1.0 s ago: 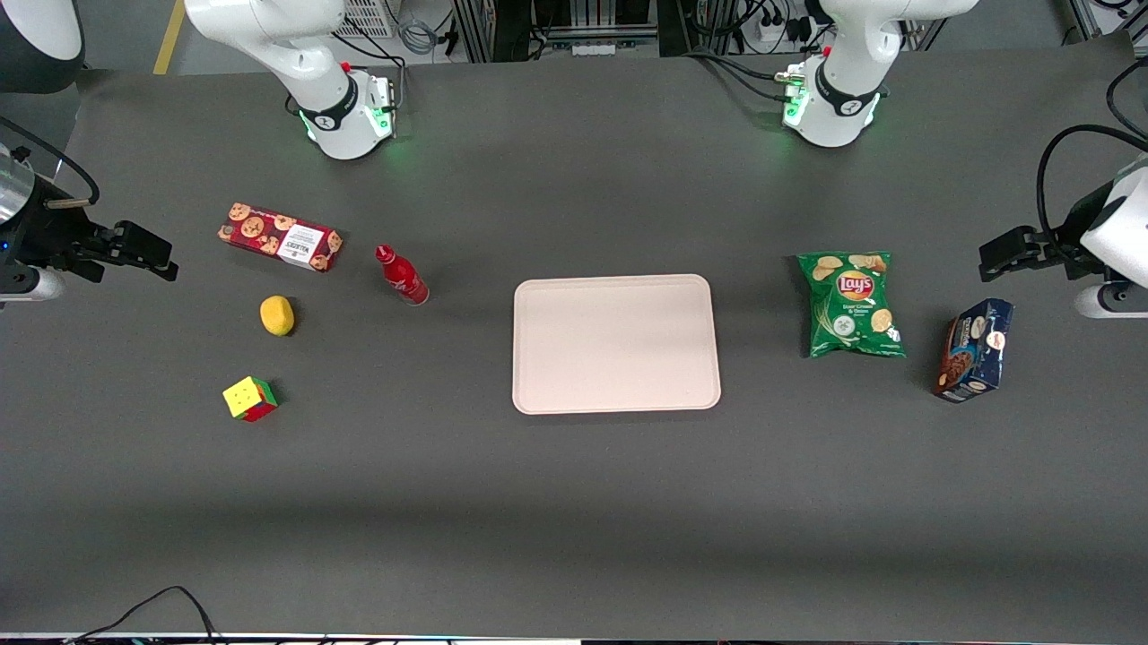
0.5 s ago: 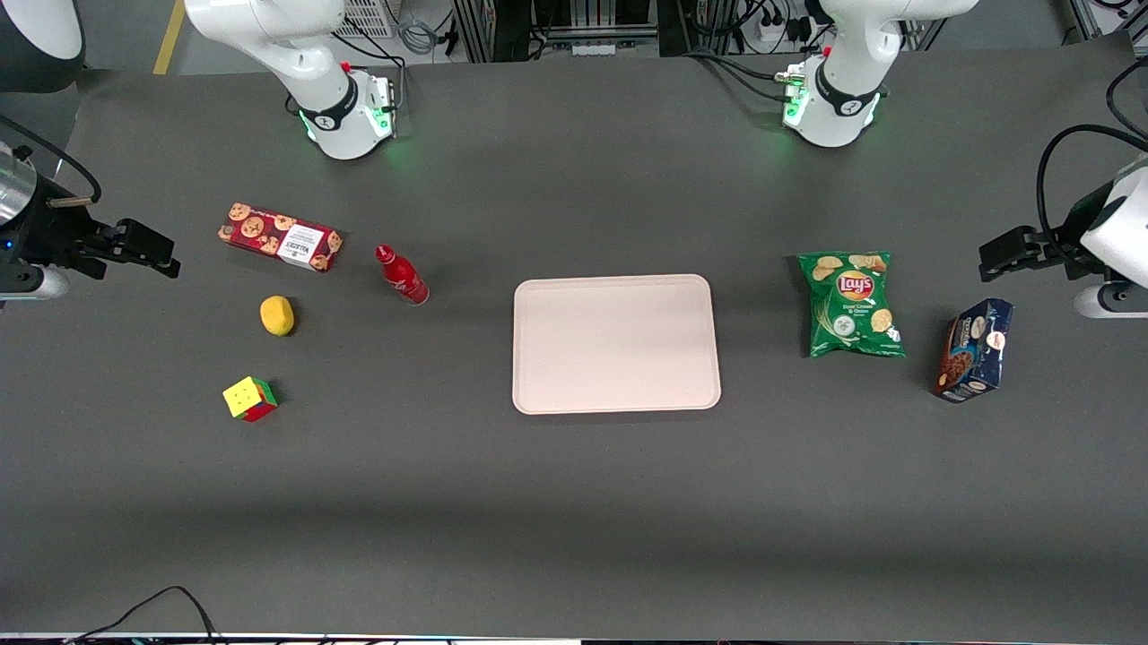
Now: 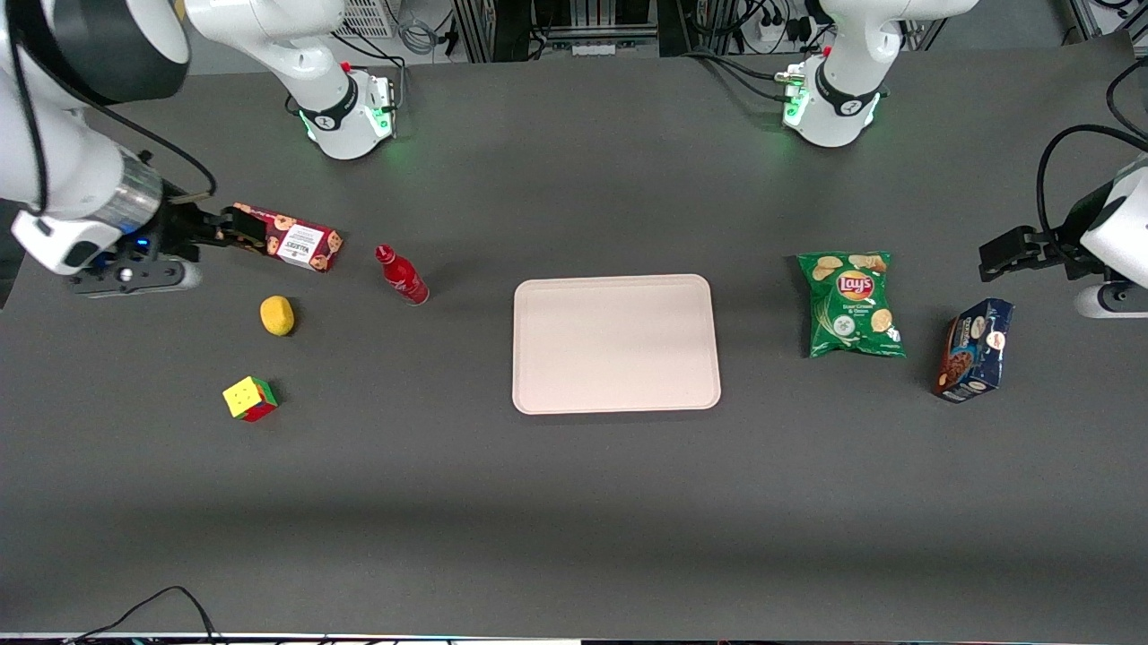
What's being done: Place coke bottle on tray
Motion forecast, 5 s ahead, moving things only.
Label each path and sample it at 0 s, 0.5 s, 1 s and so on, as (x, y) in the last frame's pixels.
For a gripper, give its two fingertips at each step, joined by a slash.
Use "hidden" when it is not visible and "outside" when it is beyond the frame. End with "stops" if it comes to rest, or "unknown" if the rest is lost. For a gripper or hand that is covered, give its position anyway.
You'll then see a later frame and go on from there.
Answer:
red coke bottle: (402, 276) (402, 276) (402, 276) (402, 276) (402, 276) (402, 276) (402, 276) (397, 275) (391, 273) (385, 271) (453, 286)
gripper: (200, 255)/(263, 249) (286, 248)/(343, 242) (335, 259)/(387, 253) (347, 262)/(397, 254) (360, 262)/(409, 255) (369, 265)/(411, 258) (381, 265)/(403, 261) (383, 263)/(400, 260) (373, 257)/(392, 254) (354, 249)/(375, 246) (407, 263)/(430, 263)

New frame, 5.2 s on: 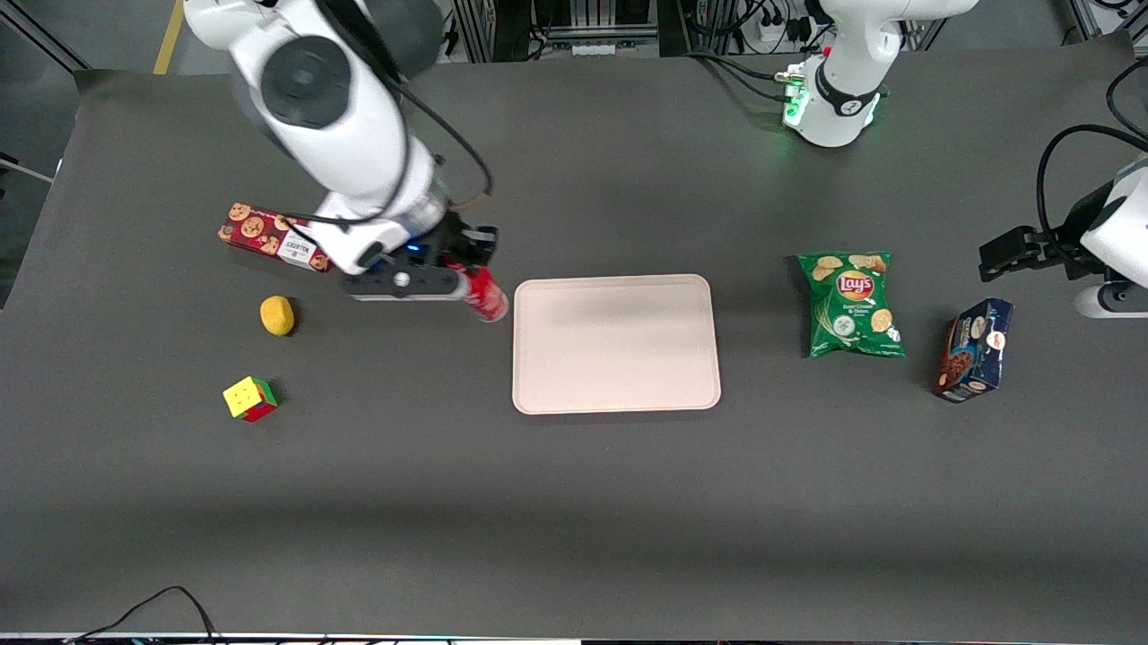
red coke bottle: (479, 292) (536, 324) (553, 342) stops
gripper: (455, 270)/(478, 270) (530, 318)/(551, 318) (552, 339)/(571, 340) (543, 336)/(562, 337) (542, 337)/(561, 337) (532, 338)/(571, 340) (497, 351)/(552, 356) (367, 337)/(428, 345) (235, 298)/(297, 302) (156, 274)/(221, 271) (143, 269)/(208, 266)

